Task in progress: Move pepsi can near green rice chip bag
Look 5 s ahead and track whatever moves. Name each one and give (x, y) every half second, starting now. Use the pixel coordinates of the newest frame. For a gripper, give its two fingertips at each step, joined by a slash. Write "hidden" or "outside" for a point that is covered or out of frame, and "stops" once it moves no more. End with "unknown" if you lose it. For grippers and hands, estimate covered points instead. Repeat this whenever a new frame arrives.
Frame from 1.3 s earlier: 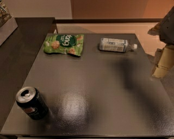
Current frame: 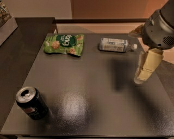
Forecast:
dark Pepsi can: (32, 103) (32, 103) (32, 103) (32, 103) (32, 103) (32, 103) (32, 103) (32, 103) (31, 102) (36, 93) (47, 78)
robot gripper: (138, 82)/(129, 34) (122, 95)/(110, 45) (104, 110)/(89, 56) (83, 116)/(71, 64) (64, 116)/(55, 67) (53, 121)/(44, 71) (44, 125)/(35, 75) (36, 125)/(28, 80) (28, 115)/(24, 87) (31, 103)/(30, 78) (41, 86)/(42, 64)

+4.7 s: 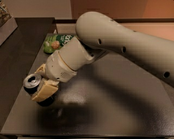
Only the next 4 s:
dark Pepsi can: (38, 90) (51, 72) (64, 55) (69, 50) (71, 49) (72, 52) stops
robot gripper: (33, 99)/(33, 75) (45, 80)/(47, 59) (58, 61)/(62, 42) (62, 54)/(67, 38) (64, 53)/(70, 37) (65, 55)/(71, 40) (66, 55)/(72, 41) stops

